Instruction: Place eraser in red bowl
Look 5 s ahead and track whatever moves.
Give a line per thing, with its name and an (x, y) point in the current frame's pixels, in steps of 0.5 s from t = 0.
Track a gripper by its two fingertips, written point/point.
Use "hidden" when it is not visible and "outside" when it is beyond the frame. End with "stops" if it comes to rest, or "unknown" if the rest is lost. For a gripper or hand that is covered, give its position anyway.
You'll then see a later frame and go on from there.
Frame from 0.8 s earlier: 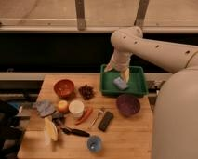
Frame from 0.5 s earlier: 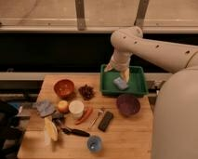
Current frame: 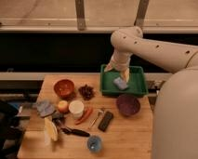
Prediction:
robot's right gripper: (109, 71)/(128, 82) (109, 71)/(128, 82) (109, 71)/(128, 82) (108, 72)/(127, 82) (103, 83)/(122, 93) (97, 97)/(116, 107) (96, 100)/(115, 109) (98, 104)/(118, 114) (102, 110)/(121, 122) (102, 113)/(120, 124) (105, 117)/(114, 123)

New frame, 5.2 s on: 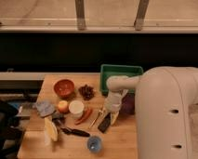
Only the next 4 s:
dark rectangular eraser: (106, 123) (107, 117) (105, 102) (95, 91) (86, 86) (84, 84) (72, 80) (65, 81) (60, 83)
robot's right gripper: (107, 119)/(113, 122) (111, 117)/(112, 118) (111, 100)/(113, 101) (99, 85)/(100, 86) (89, 81)/(90, 82) (89, 81)/(90, 82) (78, 77)/(79, 77) (63, 73)/(65, 74) (56, 78)/(70, 80)

